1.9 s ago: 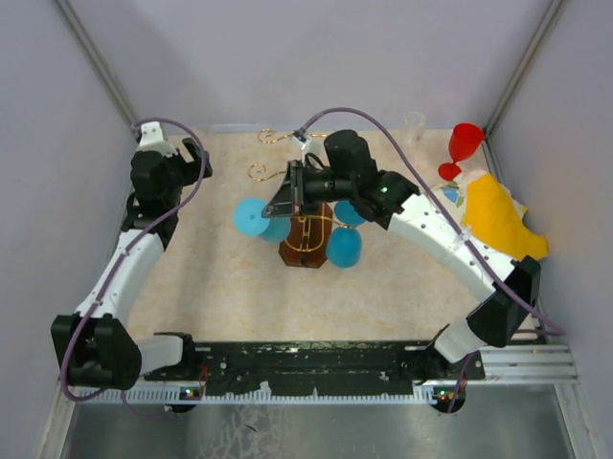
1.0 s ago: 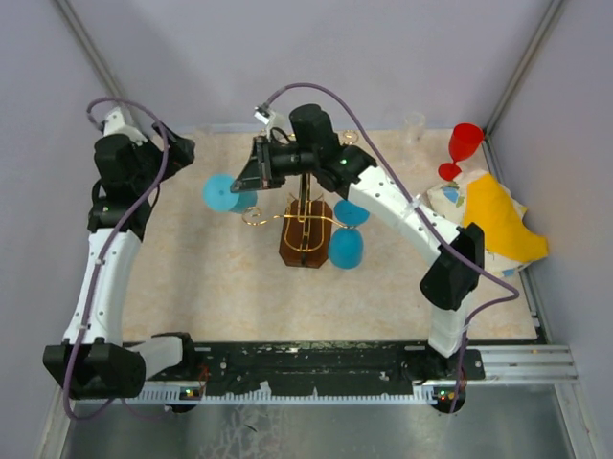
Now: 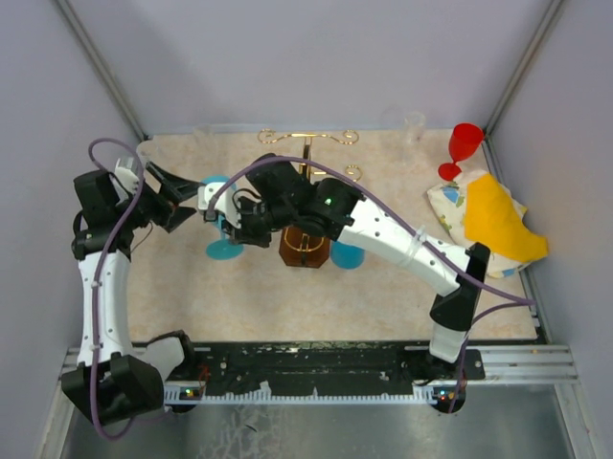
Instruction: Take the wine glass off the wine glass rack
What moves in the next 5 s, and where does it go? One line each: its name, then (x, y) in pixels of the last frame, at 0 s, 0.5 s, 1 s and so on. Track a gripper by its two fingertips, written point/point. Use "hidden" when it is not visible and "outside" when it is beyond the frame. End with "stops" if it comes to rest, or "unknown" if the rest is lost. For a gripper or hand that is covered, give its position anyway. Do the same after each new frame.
blue plastic wine glass: (220, 211) (216, 208) (211, 204) (200, 203) (182, 203) (187, 203) (193, 207) stops
blue plastic wine glass: (347, 236) (347, 236) (347, 236) (347, 236) (347, 236) (347, 236) (347, 236) (349, 237) (349, 239) (349, 252) (343, 253)
robot's left gripper: (195, 208)/(204, 186) (207, 203)/(212, 183) (212, 201)/(216, 184) (189, 193)/(204, 180) (162, 198)/(185, 187) (168, 193)/(197, 190) (169, 182)/(200, 179) (156, 174)/(190, 170) (149, 161)/(184, 156) (151, 159)/(186, 155) (155, 163)/(190, 159)
robot's right gripper: (230, 241)/(230, 240) (225, 240)/(225, 239) (221, 240)/(221, 239) (232, 252)/(238, 210) (265, 221)/(290, 182) (292, 213)/(321, 179) (318, 211)/(351, 183) (355, 215)/(382, 209) (357, 225)/(372, 227) (353, 210)/(366, 212) (352, 207)/(367, 212)

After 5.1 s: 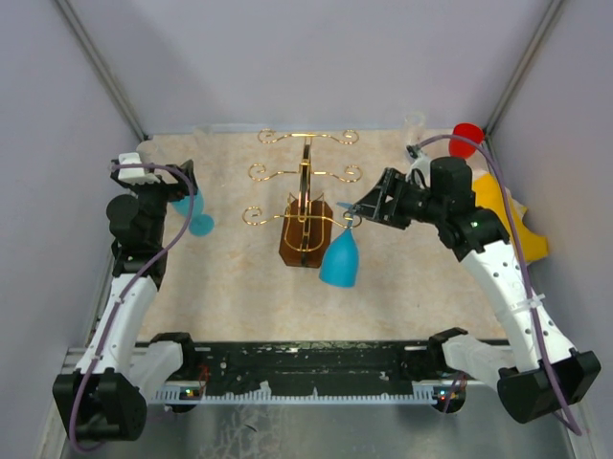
blue plastic wine glass: (341, 252) (353, 223) (350, 228) (353, 228) (363, 224) (356, 229) (347, 226) (345, 203) (399, 204) (457, 215) (485, 230)
robot's left gripper: (156, 164)/(190, 160) (157, 166)/(192, 163) (156, 164)/(191, 161) (158, 165)/(192, 162) (159, 165)/(193, 162) (160, 167)/(193, 163) (160, 166)/(193, 162) (159, 163)/(193, 159) (162, 155)/(194, 150) (170, 157)/(201, 152) (176, 162)/(205, 157)
robot's right gripper: (351, 208)/(367, 214) (351, 213)/(365, 220) (354, 210)/(360, 213) (359, 212)/(359, 212) (363, 212)/(363, 212) (361, 221)/(361, 222) (350, 216)/(350, 216) (349, 191)/(350, 191) (387, 189)/(387, 189) (436, 212)/(437, 212) (444, 234)/(445, 234)

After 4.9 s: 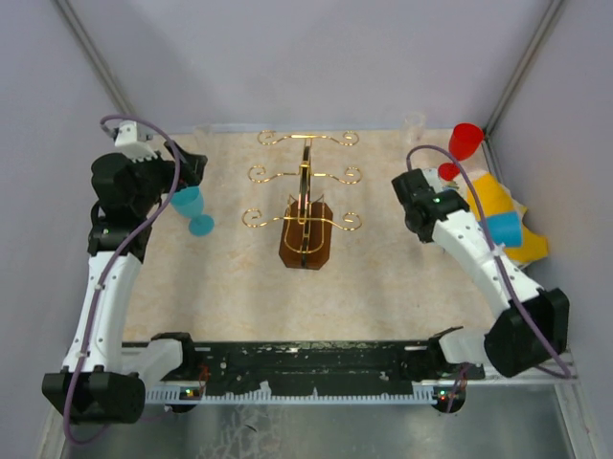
blue plastic wine glass: (486, 229) (483, 230) (468, 239) (457, 242) (450, 242) (443, 245) (434, 247) (428, 249) stops
robot's right gripper: (445, 235)/(445, 235) (444, 239)/(445, 239) (431, 252)/(431, 251) (422, 253)/(422, 253) (422, 256)/(422, 256) (420, 263)/(425, 259) (412, 268)/(417, 262) (403, 278)/(412, 271) (396, 290)/(406, 282) (389, 303)/(399, 296) (376, 319)/(401, 310)

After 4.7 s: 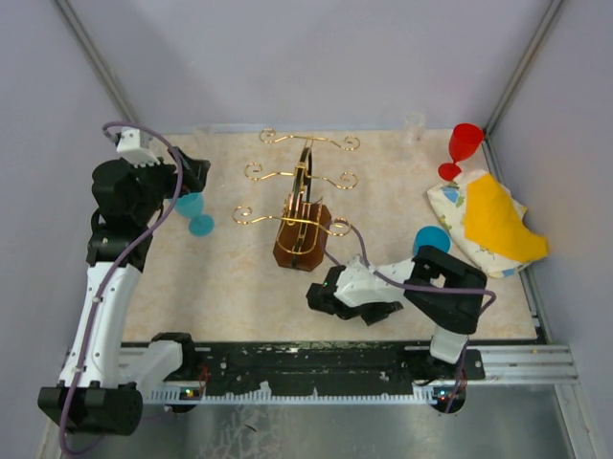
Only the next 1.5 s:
robot's left gripper: (177, 166)/(208, 162) (177, 170)/(209, 166) (170, 175)/(203, 168) (169, 181)/(202, 172)
robot's right gripper: (388, 312)/(401, 305) (377, 330)/(409, 323) (359, 262)/(398, 266) (394, 165)/(431, 178)

